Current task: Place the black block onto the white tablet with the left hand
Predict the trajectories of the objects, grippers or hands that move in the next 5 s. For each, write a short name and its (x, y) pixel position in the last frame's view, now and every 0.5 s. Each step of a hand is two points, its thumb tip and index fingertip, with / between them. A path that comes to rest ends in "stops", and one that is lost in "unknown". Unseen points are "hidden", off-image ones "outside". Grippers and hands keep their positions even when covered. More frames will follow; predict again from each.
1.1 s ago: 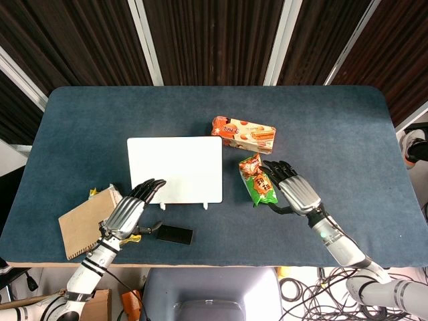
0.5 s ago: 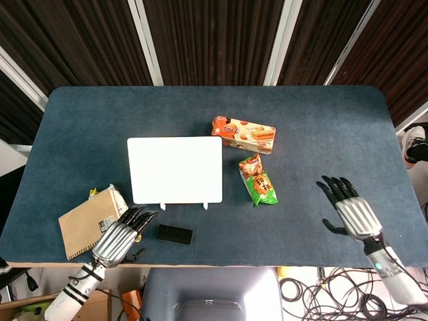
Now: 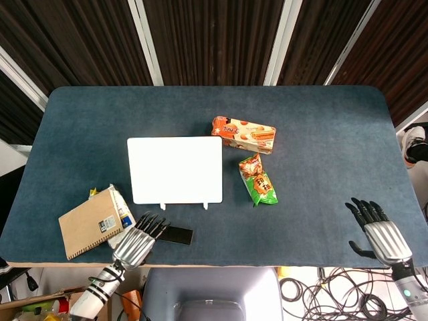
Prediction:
black rectangular block: (175, 235) (175, 235) (175, 236) (171, 224) (164, 191) (162, 169) (160, 167) (159, 169) stops
left robot hand: (153, 248)/(170, 223) (163, 246)/(178, 221) (167, 245)/(181, 224) (165, 232)/(175, 213) (159, 201)/(165, 181) (158, 179)/(162, 159) (156, 178)/(162, 157) (156, 179)/(163, 157) (157, 182)/(165, 154) (144, 203)/(143, 167) (69, 257)/(62, 215)
right robot hand: (350, 242)/(346, 203) (351, 241)/(347, 203) (354, 241)/(351, 203) (355, 242)/(352, 204) (354, 243)/(351, 205) (356, 243)/(353, 206) (357, 244)/(355, 205) (358, 244)/(355, 206) (358, 244)/(355, 206) (359, 245)/(358, 207) (368, 243)/(376, 204)

